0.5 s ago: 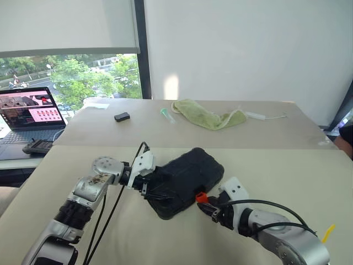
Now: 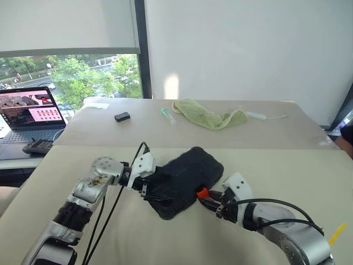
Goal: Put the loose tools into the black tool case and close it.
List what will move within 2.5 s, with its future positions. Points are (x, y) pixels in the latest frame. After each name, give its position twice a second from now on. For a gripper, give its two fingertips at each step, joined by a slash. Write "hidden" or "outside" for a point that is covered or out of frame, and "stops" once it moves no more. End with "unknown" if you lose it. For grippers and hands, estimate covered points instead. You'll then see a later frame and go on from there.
black tool case with orange latch: (184, 182) (181, 183) (180, 183) (175, 183) (169, 182) (168, 182)
left gripper: (173, 199)/(170, 177) (173, 200)/(172, 177) (174, 200)/(172, 177) (173, 201)/(172, 177) (175, 201)/(173, 177) (162, 193)/(155, 174)
right gripper: (197, 198)/(202, 192) (206, 198)/(211, 192) (203, 194)/(205, 192) (197, 196)/(200, 193) (192, 196)/(195, 193) (213, 195)/(220, 187)

